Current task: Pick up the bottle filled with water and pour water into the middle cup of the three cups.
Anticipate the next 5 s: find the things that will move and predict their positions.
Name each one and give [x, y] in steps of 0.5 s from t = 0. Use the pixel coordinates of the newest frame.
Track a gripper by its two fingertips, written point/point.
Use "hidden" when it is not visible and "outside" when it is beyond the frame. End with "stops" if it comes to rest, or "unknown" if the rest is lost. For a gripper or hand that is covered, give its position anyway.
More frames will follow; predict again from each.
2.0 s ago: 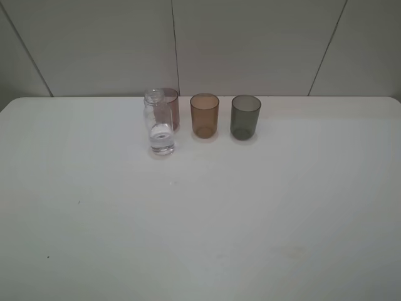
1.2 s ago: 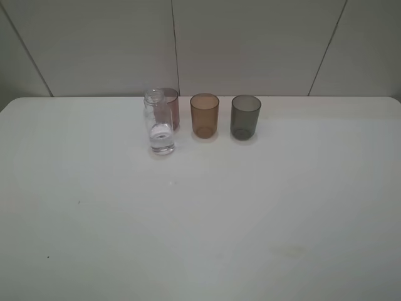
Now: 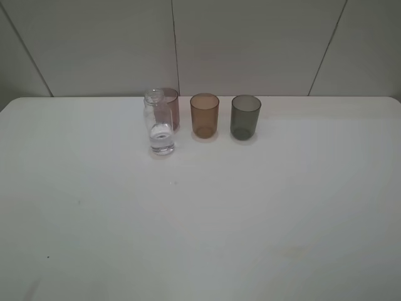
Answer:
black robot gripper: outside [24, 102]/[73, 116] [102, 117]/[143, 131] [112, 121]/[153, 132] [121, 127]/[163, 137] [130, 134]/[172, 145] [133, 118]/[173, 125] [139, 119]/[179, 127] [141, 120]/[180, 128] [143, 120]/[182, 128] [146, 121]/[182, 128]

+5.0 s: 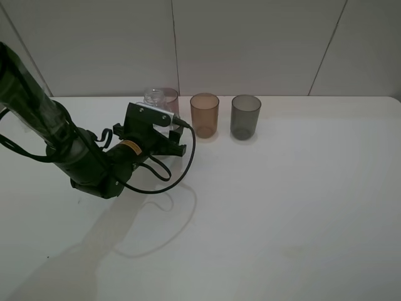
clear plastic bottle: [159, 122] [162, 118] [161, 105] [160, 94] [158, 98] [152, 85] [147, 82] [144, 81] [140, 77] [141, 76] [150, 73]
black robot gripper: [146, 121]/[182, 128] [151, 119]/[177, 124] [149, 107]/[177, 114] [148, 95]/[175, 110] [150, 91]/[169, 113] [144, 76]/[160, 100] [142, 69]/[153, 95] [140, 67]/[149, 93] [139, 62]/[143, 90] [141, 62]/[143, 90] [152, 60]/[152, 88]

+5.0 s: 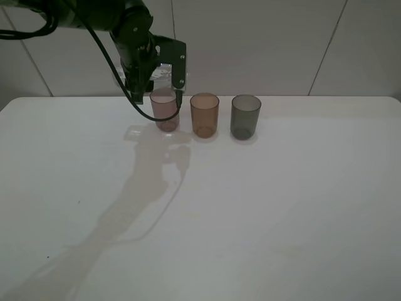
clear plastic bottle: [150, 73] [156, 72] [158, 67] [159, 64] [162, 63] [165, 61] [165, 60] [164, 59] [163, 55] [162, 53] [161, 51]
black robot gripper: [152, 60]/[152, 88] [158, 59]/[156, 87] [161, 55]/[158, 83] [162, 53]/[158, 82] [165, 52]/[160, 80] [170, 50]/[162, 78] [170, 50]/[163, 77] [170, 48]/[162, 76] [170, 45]/[159, 73] [169, 44]/[157, 71] [169, 42]/[155, 69]

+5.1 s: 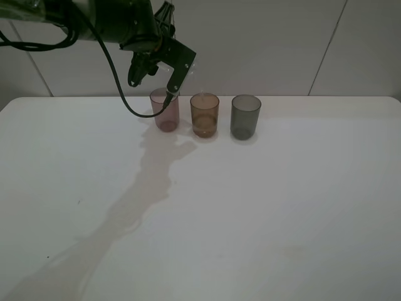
clear plastic bottle: [161, 51] [162, 48] [168, 49] [171, 48] [173, 47] [175, 46] [176, 66] [177, 91] [169, 108] [159, 123] [148, 138]
black robot gripper: [169, 42]/[155, 68] [171, 40]/[156, 65] [178, 40]/[161, 65] [181, 40]/[164, 64] [182, 39]/[165, 64] [181, 37]/[167, 63] [173, 59]/[178, 85] [166, 89]/[190, 112] [157, 108]/[185, 127] [148, 124]/[176, 139] [139, 140]/[166, 151]

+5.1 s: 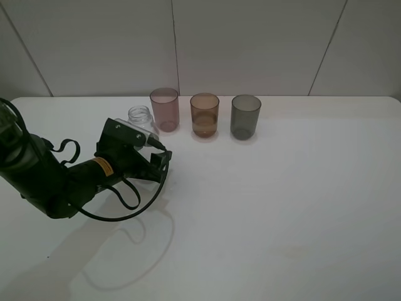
black robot gripper: [137, 144]/[164, 154] [133, 120]/[166, 128] [129, 97]/[168, 103] [111, 69]/[156, 78] [58, 68]/[108, 82] [7, 95]/[61, 111] outside outside outside outside outside

